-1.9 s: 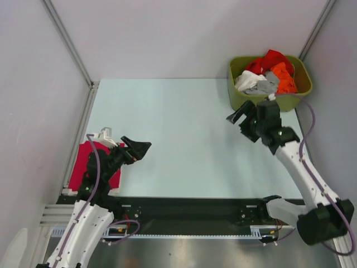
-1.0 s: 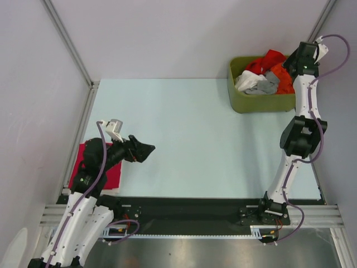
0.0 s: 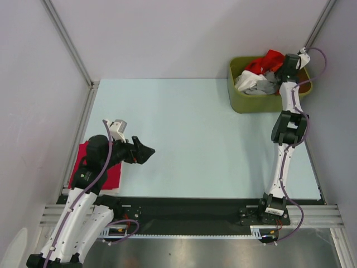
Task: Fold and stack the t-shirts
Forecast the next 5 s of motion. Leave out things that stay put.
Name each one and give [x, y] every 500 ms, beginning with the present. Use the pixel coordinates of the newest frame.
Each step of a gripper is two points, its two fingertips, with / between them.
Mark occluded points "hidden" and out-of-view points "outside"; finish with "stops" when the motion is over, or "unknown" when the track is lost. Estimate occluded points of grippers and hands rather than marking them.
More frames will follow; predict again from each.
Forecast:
orange t-shirt: [286, 80] [293, 56] [253, 64] [198, 93] [185, 125] [189, 149] [190, 152] [190, 150] [188, 115] [187, 119] [195, 137]
robot's left gripper: [140, 147]/[154, 150] [136, 145]/[151, 144] [135, 143]/[150, 137] [126, 132]/[141, 127] [137, 142]/[150, 136] [149, 146]/[161, 139] [150, 132]/[163, 128] [158, 130]/[158, 130] [139, 93]/[139, 93] [132, 145]/[132, 145] [128, 119]/[128, 119]
robot's right gripper: [282, 72]/[282, 72] [321, 22]/[321, 22] outside [205, 40]/[205, 40] [214, 156]/[216, 157] [227, 155]/[236, 161] [216, 144]/[227, 149] [218, 144]/[218, 144] [240, 99]/[240, 99] [254, 127]/[254, 127] [279, 107]/[279, 107]

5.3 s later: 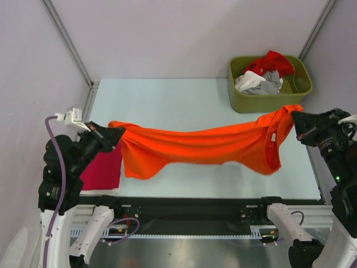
orange t-shirt: [204, 144] [201, 157] [201, 151] [201, 150] [201, 150] [201, 150] [201, 150] [201, 150] [201, 150] [201, 149] [200, 146]
robot's left gripper: [124, 127]/[124, 127] [142, 132]/[142, 132] [144, 121]/[151, 118] [133, 145]/[140, 142] [133, 166]/[137, 163] [130, 168]/[134, 163] [133, 163]/[133, 163] [133, 159]/[133, 159] [134, 160]/[134, 160] [135, 161]/[135, 161] [135, 152]/[135, 152]
robot's right gripper: [295, 109]/[295, 109] [261, 117]/[261, 117] [259, 105]/[262, 107] [260, 122]/[272, 128] [245, 153]/[257, 159] [245, 155]/[257, 161] [242, 171]/[254, 178] [237, 188]/[245, 194] [235, 194]/[241, 200] [236, 196]/[238, 199] [243, 173]/[243, 173]

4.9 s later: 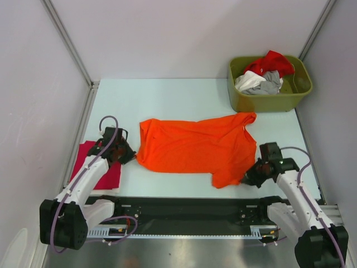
orange t-shirt: [200, 147] [197, 131] [194, 116] [201, 138] [207, 156] [207, 148] [206, 120] [200, 98] [179, 124] [184, 146] [200, 144]
robot's left gripper: [135, 156]/[135, 156] [118, 103]/[118, 103] [74, 71]/[74, 71] [98, 64]/[98, 64] [159, 89]/[159, 89] [158, 86]/[158, 86] [150, 58]/[150, 58] [85, 24]/[85, 24] [37, 20]/[37, 20] [150, 77]/[150, 77] [164, 85]/[164, 85]
robot's right gripper: [241, 182]/[241, 182] [268, 102]/[268, 102] [314, 104]/[314, 104] [285, 100]/[285, 100] [272, 111]/[272, 111] [267, 108]/[267, 108] [271, 77]/[271, 77] [308, 71]/[308, 71] [311, 78]/[311, 78] [270, 116]/[270, 116] [267, 115]/[267, 115]

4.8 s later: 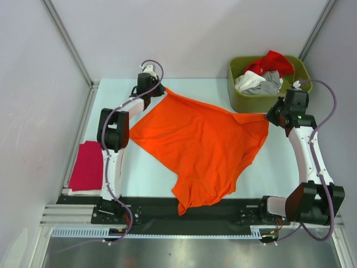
orange t-shirt: [201, 145] [199, 142] [203, 115] [202, 91] [183, 79] [191, 128] [199, 151] [199, 149] [199, 151] [198, 147] [196, 146]
robot's left gripper: [164, 88]/[164, 88] [157, 80]/[157, 80] [155, 71]/[155, 71] [130, 29]/[130, 29] [51, 24]/[51, 24] [46, 31]/[46, 31] [143, 84]/[143, 84] [159, 86]/[159, 86] [160, 90]/[160, 90] [158, 78]/[158, 78] [153, 86]/[159, 83]
robot's right gripper: [267, 116]/[267, 116] [265, 112]/[265, 112] [265, 91]/[265, 91] [278, 32]/[278, 32] [340, 10]/[340, 10] outside [273, 114]/[273, 114] [267, 122]/[267, 122] [264, 116]/[264, 116] [263, 117]/[263, 117] [260, 115]/[265, 120]

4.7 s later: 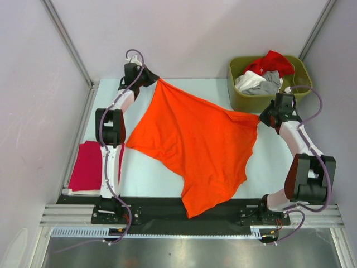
robot's left gripper: [158, 77]/[158, 77] [141, 93]/[149, 89] [132, 120]/[138, 117] [129, 134]/[139, 130] [131, 129]/[131, 129] [125, 119]/[125, 119] [125, 127]/[136, 123] [163, 176]/[170, 177] [173, 188]/[178, 189] [168, 188]/[168, 188] [171, 164]/[179, 167]
robot's right gripper: [261, 118]/[261, 118] [262, 116]/[273, 124] [213, 166]/[223, 166] [209, 173]/[217, 172] [210, 174]/[216, 174] [220, 165]/[228, 166] [236, 163]/[247, 167] [218, 186]/[224, 186] [218, 181]/[224, 182] [237, 163]/[241, 165] [254, 135]/[261, 141]

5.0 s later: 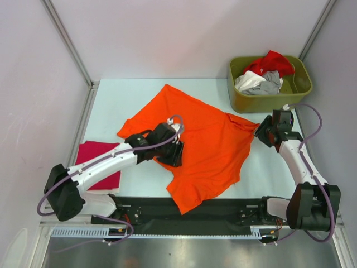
robot's left gripper: [172, 161]/[181, 164] [181, 157]/[187, 158] [182, 153]/[188, 154] [184, 151]/[190, 152] [183, 150]/[188, 150] [190, 155]/[196, 157] [190, 155]/[196, 156] [186, 153]/[193, 154] [183, 152]/[189, 152] [179, 150]/[185, 150] [178, 150]/[185, 150]
robot's right gripper: [255, 133]/[261, 139] [238, 117]/[239, 118] [241, 124]/[241, 124] [260, 135]/[261, 136] [255, 135]/[259, 138] [255, 133]/[257, 134] [257, 134]/[257, 134] [257, 130]/[260, 132] [256, 134]/[256, 134] [263, 136]/[263, 136] [267, 140]/[269, 141]

